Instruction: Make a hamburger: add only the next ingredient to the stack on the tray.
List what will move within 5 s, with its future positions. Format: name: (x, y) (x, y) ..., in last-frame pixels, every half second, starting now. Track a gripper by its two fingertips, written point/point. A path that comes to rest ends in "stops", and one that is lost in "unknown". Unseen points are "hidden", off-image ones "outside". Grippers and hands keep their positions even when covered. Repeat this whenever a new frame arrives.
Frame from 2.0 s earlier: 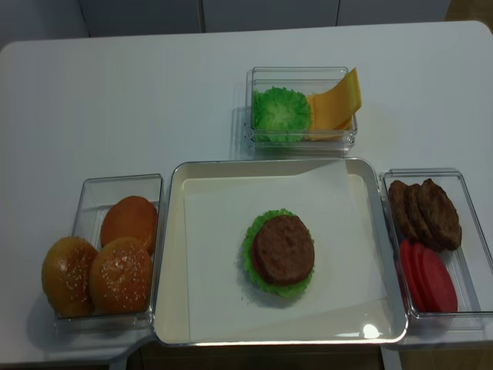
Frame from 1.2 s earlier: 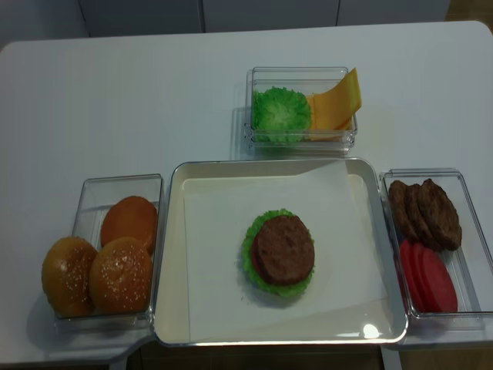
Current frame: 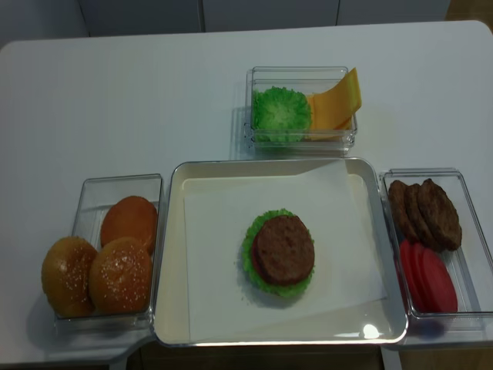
yellow cheese slice: (337, 103) (337, 103) (337, 103) (337, 103) (337, 104) (336, 105) (336, 105) (338, 102) (349, 93) (357, 82) (333, 148)
black gripper: outside (466, 183)/(474, 187) (417, 136)/(429, 138) (367, 99)/(378, 97) (350, 101)/(362, 98) (350, 104)/(361, 101) (349, 105)/(356, 102) (352, 101)/(356, 99) (358, 87)/(362, 86) (367, 79)/(371, 77) (340, 146)/(344, 146)

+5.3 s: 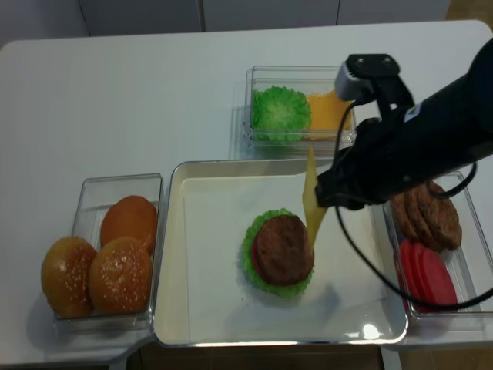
yellow cheese slice: (313, 201) (270, 218) (282, 232) (288, 241) (292, 245) stops
black gripper: (317, 200)/(321, 201) (280, 218)/(283, 220) (289, 233)/(293, 235) (293, 239)/(296, 241) (301, 240)/(310, 252) (347, 243)/(357, 256) (409, 240)/(418, 253) outside outside outside outside

